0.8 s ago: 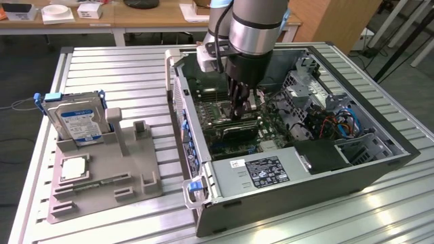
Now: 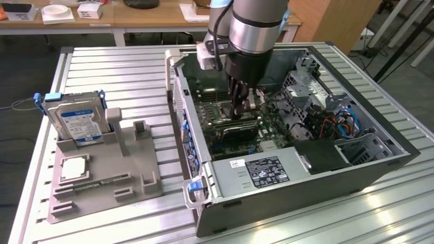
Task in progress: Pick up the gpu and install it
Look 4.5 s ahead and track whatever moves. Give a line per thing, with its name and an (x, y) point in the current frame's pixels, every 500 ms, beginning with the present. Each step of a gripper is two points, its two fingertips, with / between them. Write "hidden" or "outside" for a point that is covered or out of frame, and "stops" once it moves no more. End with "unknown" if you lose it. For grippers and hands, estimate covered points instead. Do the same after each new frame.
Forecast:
gripper: (234, 118)/(234, 119) (234, 116)/(234, 117) (234, 111)/(234, 112) (234, 105)/(233, 106) (234, 97)/(233, 98) (234, 88)/(233, 88) (234, 80)/(233, 80) (235, 74)/(233, 74) (235, 70)/(234, 70) (235, 68)/(234, 68)

